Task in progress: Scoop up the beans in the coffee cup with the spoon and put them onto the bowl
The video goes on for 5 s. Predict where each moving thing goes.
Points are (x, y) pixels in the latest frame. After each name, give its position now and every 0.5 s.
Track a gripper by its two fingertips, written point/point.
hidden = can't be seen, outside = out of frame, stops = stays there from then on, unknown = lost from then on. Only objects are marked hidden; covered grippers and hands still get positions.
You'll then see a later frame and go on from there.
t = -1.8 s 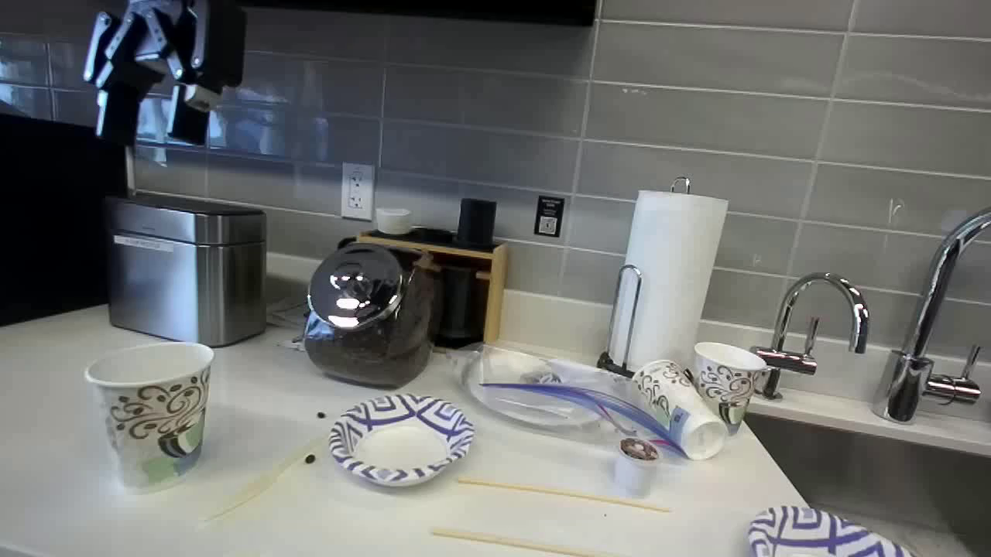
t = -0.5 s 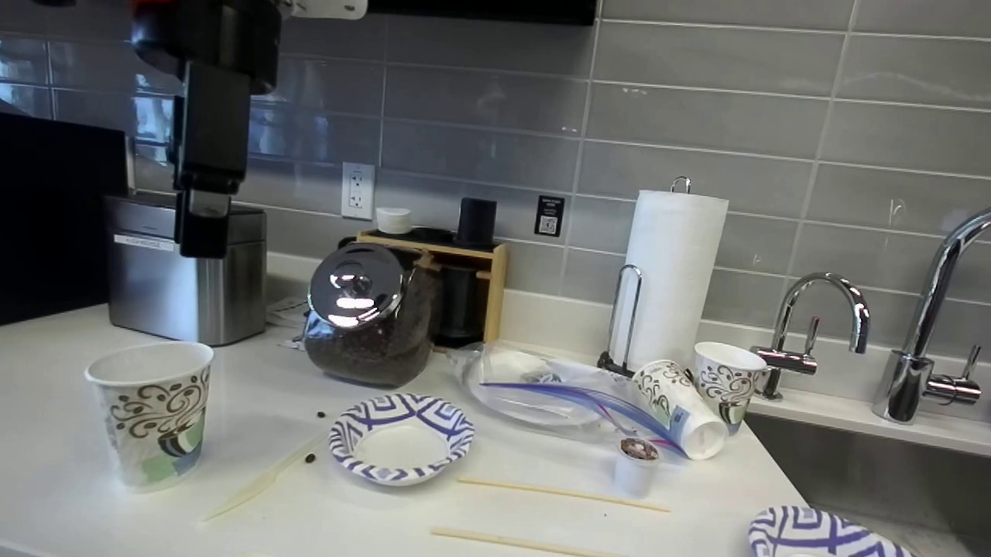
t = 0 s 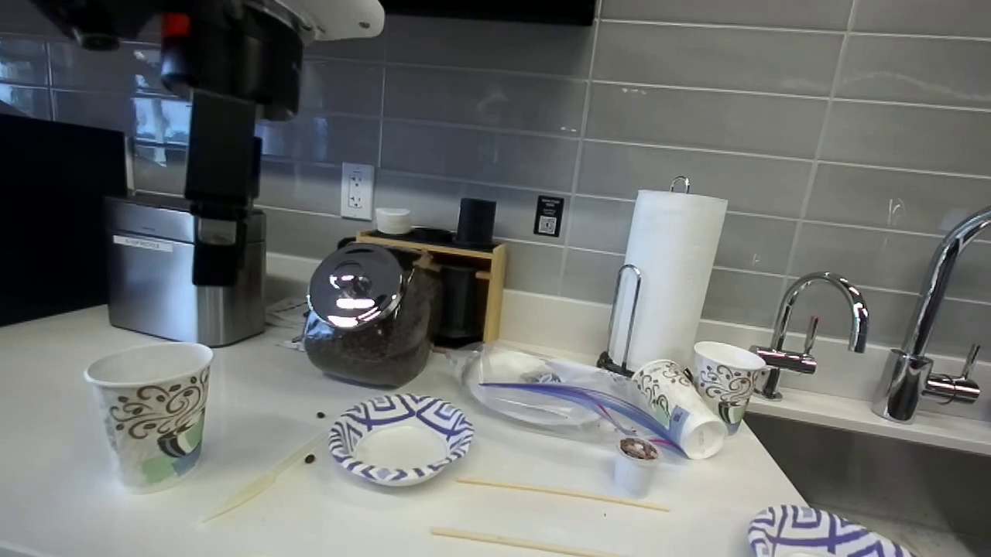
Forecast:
gripper: (223, 287)/(230, 274) (296, 400)/(322, 350) (295, 486)/(330, 411) (298, 486)/(329, 412) (282, 544)/(315, 453) outside/(313, 487) outside/(314, 513) outside/(333, 522) outside/(342, 555) outside outside/(328, 547)

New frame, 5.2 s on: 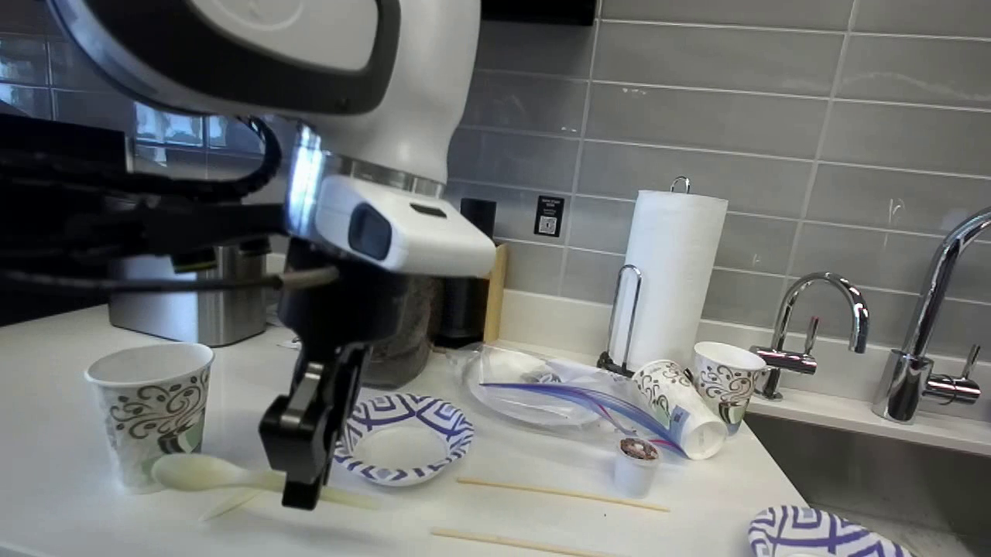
cream plastic spoon: (248, 480) (254, 326) (237, 277) (222, 286) (218, 278) (197, 273) (195, 288) (197, 305) (196, 321) (189, 339) (187, 352)
gripper: (303, 511)/(310, 498) (292, 340)/(300, 333) (269, 285)/(278, 279) (259, 285)/(267, 281) (259, 270)/(264, 267) (235, 253)/(240, 251) (234, 257)/(240, 255) (231, 283)/(238, 280) (219, 303)/(226, 300) (215, 316)/(223, 313) (211, 333)/(219, 330)

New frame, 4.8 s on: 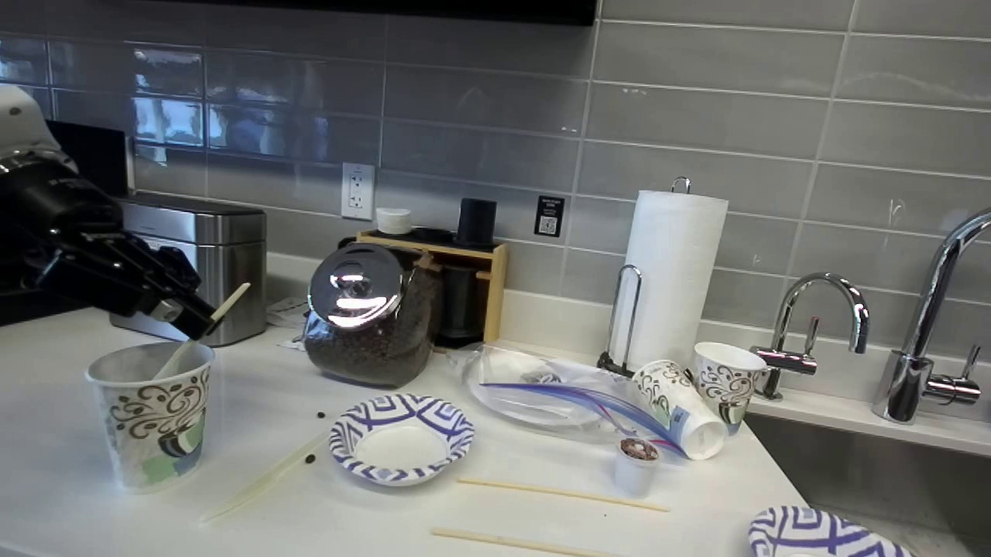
cream plastic spoon: (187, 348) (186, 357) (186, 364) (183, 371) (180, 379) (159, 385) (159, 383) (159, 378) (166, 362) (180, 347) (194, 339)
patterned paper coffee cup: (153, 415) (153, 415) (153, 415) (156, 417) (159, 419) (147, 418) (146, 415) (142, 413) (132, 413) stops
gripper: (211, 327)/(219, 324) (209, 339)/(217, 336) (209, 341)/(218, 338) (211, 358)/(220, 355) (208, 361)/(217, 357) (189, 370)/(199, 367) (189, 372)/(199, 369) (189, 362)/(199, 359) (194, 348)/(203, 345) (210, 333)/(218, 330) (229, 326)/(236, 323)

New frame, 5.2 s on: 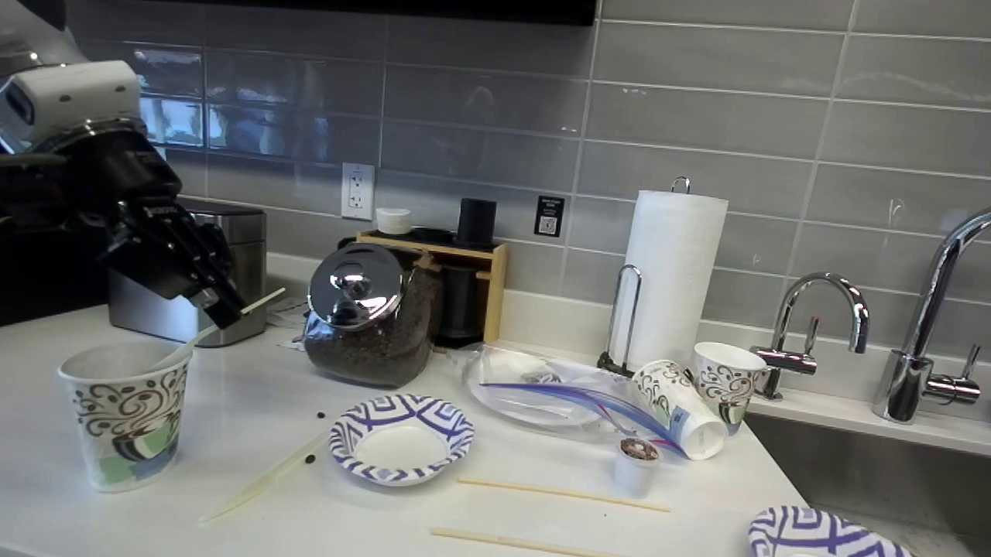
cream plastic spoon: (201, 336) (198, 321) (167, 315) (155, 313) (159, 323) (158, 340) (163, 350) (156, 360) (150, 370) (141, 372) (133, 373)
gripper: (238, 320)/(244, 316) (240, 303)/(245, 299) (199, 299)/(205, 297) (182, 292)/(190, 289) (180, 300)/(190, 296) (182, 317)/(192, 311) (183, 326)/(193, 321) (184, 334)/(193, 329) (173, 347)/(182, 343) (158, 349)/(168, 346) (154, 356)/(166, 352)

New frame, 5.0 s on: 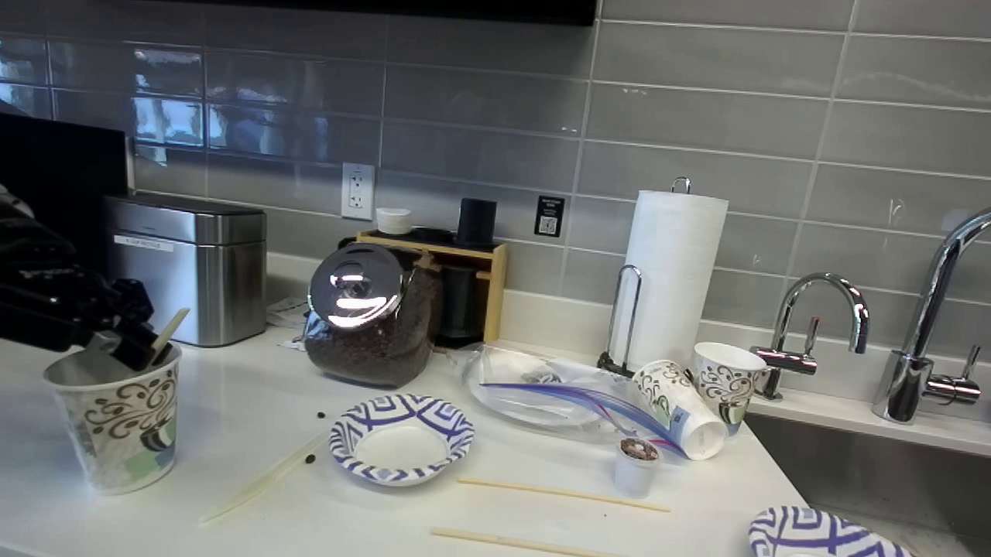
cream plastic spoon: (133, 373) (130, 389) (129, 389) (125, 389) (123, 392) (124, 395) (123, 394) (125, 391) (132, 382) (139, 375) (150, 364)
gripper: (154, 356)/(166, 352) (155, 374)/(167, 370) (158, 374)/(169, 370) (151, 374)/(163, 370) (150, 377)/(162, 373) (150, 380)/(163, 376) (150, 382)/(164, 378) (154, 377)/(168, 373) (159, 368)/(174, 364) (170, 363)/(184, 359) (180, 350)/(194, 346)

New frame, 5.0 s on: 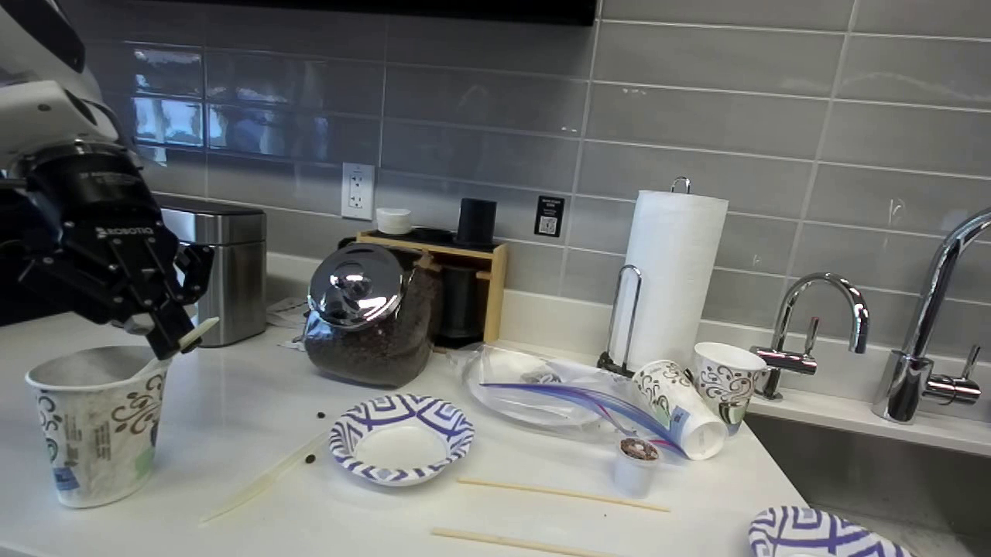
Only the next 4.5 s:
cream plastic spoon: (150, 364) (155, 355) (160, 352) (160, 351) (159, 355) (158, 359) (164, 357) (188, 349) (223, 339) (258, 330)
patterned paper coffee cup: (101, 424) (104, 424) (113, 424) (111, 426) (117, 425) stops
scoop of coffee beans: hidden hidden (127, 371) (122, 373) (118, 374) (113, 379) (116, 372) (139, 358) (171, 344) (203, 330)
gripper: (180, 350)/(194, 346) (183, 339)/(198, 335) (188, 340)/(202, 335) (185, 342)/(199, 337) (184, 348)/(196, 342) (183, 354)/(195, 348) (191, 354)/(202, 347) (196, 345)/(207, 337) (205, 333)/(217, 326) (268, 329)/(279, 321)

